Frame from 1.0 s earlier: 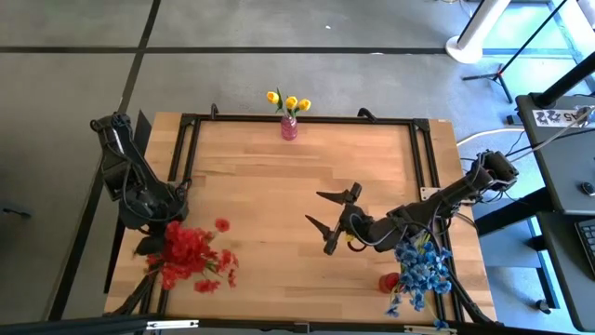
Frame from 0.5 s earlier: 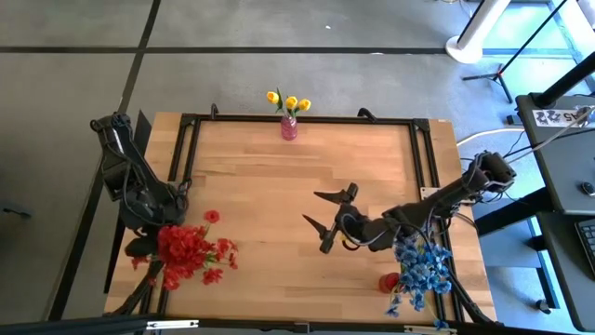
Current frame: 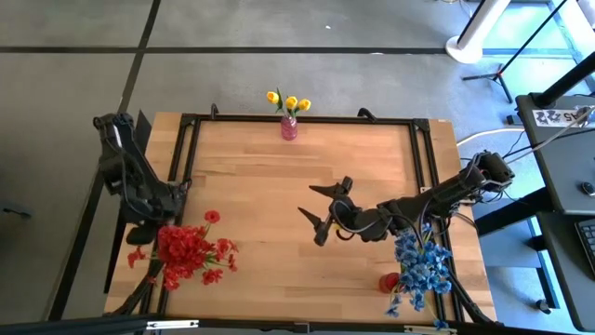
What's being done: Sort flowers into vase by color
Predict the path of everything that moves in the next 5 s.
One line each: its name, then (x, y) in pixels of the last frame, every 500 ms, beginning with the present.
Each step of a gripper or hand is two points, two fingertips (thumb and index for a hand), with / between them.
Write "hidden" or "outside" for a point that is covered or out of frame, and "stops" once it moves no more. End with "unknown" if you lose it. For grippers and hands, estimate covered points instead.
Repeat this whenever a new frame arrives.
robot's left gripper: (167, 235)/(167, 237) (201, 213)/(201, 213) (232, 196)/(232, 196) (245, 190)/(245, 190) (232, 201)/(232, 201) (227, 198)/(227, 198) (229, 182)/(229, 182) (229, 181)/(229, 181) (232, 191)/(232, 191) stops
robot's right gripper: (299, 207)/(311, 187) (291, 220)/(298, 198) (276, 211)/(277, 191) (313, 188)/(313, 180) (355, 189)/(355, 184) (364, 204)/(364, 199) (370, 180)/(371, 179) (375, 181)/(375, 181) stops

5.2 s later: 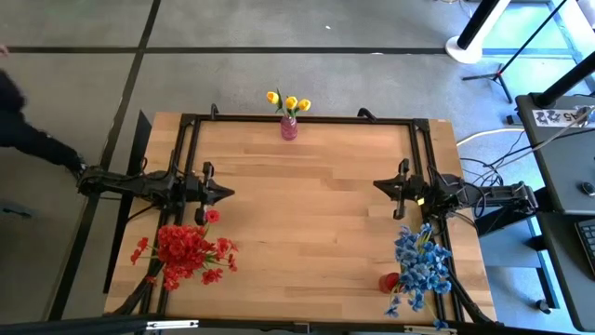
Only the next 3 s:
human hand: (3, 54)/(9, 54) (48, 91)/(58, 90) (63, 201)/(76, 202) outside outside outside outside

